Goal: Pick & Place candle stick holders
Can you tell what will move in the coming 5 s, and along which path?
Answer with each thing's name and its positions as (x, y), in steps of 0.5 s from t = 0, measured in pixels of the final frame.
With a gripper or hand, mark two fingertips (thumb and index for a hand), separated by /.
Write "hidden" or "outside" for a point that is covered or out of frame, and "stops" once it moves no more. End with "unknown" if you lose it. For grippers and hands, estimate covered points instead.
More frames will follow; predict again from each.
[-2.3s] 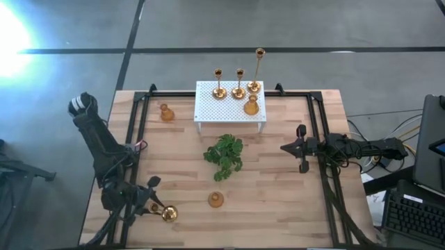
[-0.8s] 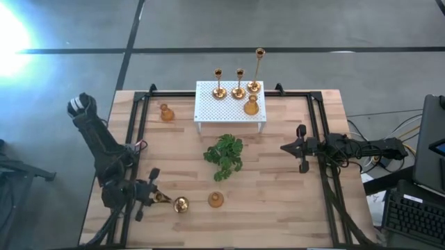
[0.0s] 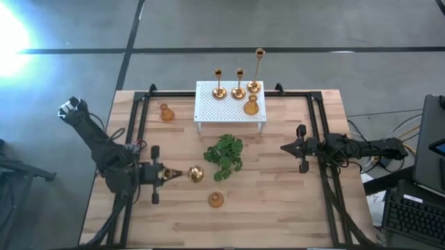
tall gold candlestick holder: (183, 174) (182, 136) (185, 97) (193, 70) (195, 57) (199, 64) (202, 67) stops
robot's left gripper: (181, 172)/(181, 172) (180, 133)/(180, 133) (181, 88)/(181, 88) (191, 63)/(191, 64) (193, 51)/(193, 51) (198, 56)/(198, 56) (202, 61)/(202, 61) (202, 62)/(202, 62) stops

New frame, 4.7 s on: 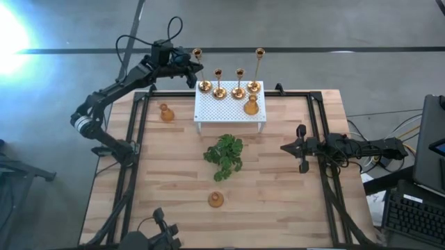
robot's left gripper: (201, 66)/(201, 66) (203, 65)/(203, 65) (204, 65)/(204, 65) (202, 66)/(204, 68) (201, 65)/(204, 70) (197, 66)/(202, 74) (186, 69)/(192, 77) (174, 83)/(180, 90) (170, 103)/(173, 109) (184, 147)/(182, 156) (192, 170)/(187, 179)

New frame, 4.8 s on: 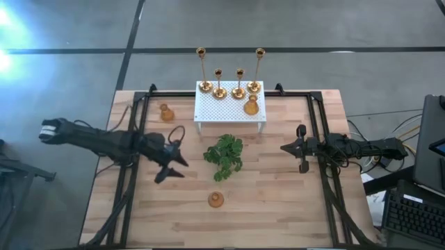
human hand: outside outside outside outside outside outside (35, 15)/(41, 17) (53, 68)/(59, 69) (70, 129)/(76, 129) (75, 160)/(81, 159) outside
robot's left gripper: (189, 165)/(185, 174) (195, 172)/(190, 182) (202, 179)/(197, 189) (208, 187)/(202, 197) (214, 191)/(208, 200) (218, 193)/(213, 202) (222, 198)/(215, 207) (222, 201)/(219, 205) stops

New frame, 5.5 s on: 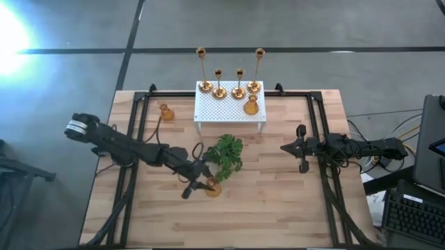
amber glass candle holder: (213, 187) (219, 170) (224, 152) (225, 133) (224, 116) (226, 109) (230, 107) stops
robot's left gripper: (219, 183)/(216, 188) (225, 163)/(224, 169) (229, 144)/(229, 150) (229, 121)/(229, 127) (224, 104)/(226, 109) (229, 100)/(231, 104) (232, 95)/(234, 100) stops

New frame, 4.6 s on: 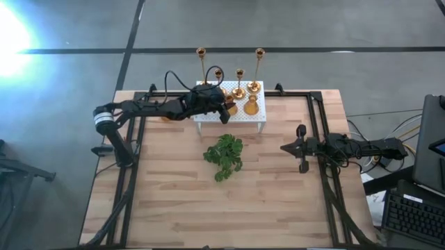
robot's left gripper: (232, 99)/(234, 102) (232, 98)/(235, 102) (231, 98)/(235, 104) (231, 96)/(236, 104) (230, 95)/(237, 106) (228, 95)/(235, 106) (221, 99)/(227, 110) (211, 105)/(215, 118) (187, 117)/(193, 131) (182, 133)/(190, 145) (173, 129)/(183, 137)

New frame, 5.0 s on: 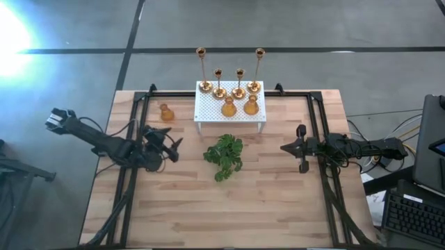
robot's left gripper: (173, 129)/(183, 137) (160, 121)/(172, 126) (159, 123)/(171, 127) (160, 122)/(172, 126) (162, 117)/(174, 120) (161, 116)/(173, 120) (162, 110)/(174, 113) (165, 108)/(177, 110) (167, 107)/(175, 108) stops

